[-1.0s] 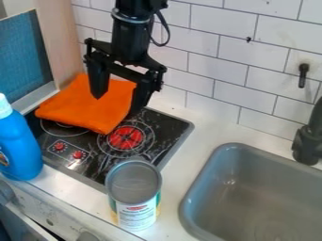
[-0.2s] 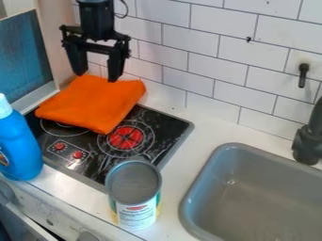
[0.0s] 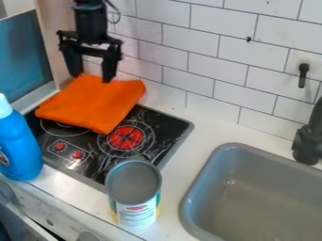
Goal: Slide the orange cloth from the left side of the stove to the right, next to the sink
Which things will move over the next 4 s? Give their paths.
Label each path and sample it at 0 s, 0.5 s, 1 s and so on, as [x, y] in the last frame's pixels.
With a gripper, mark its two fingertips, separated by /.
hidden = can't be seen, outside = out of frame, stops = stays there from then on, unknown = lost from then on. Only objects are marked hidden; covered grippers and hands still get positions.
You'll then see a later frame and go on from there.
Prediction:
orange cloth: [93, 103] [93, 103] [93, 103] [94, 107] [96, 112] [135, 125] [160, 132] [162, 133] [164, 133]
black robot gripper: [76, 77]/[106, 83] [64, 83]/[93, 88] [58, 101]/[85, 105] [59, 108]/[85, 112] [60, 115]/[86, 119] [107, 130]/[135, 138] [139, 138]/[170, 150] [134, 126]/[165, 136] [121, 104]/[152, 111]

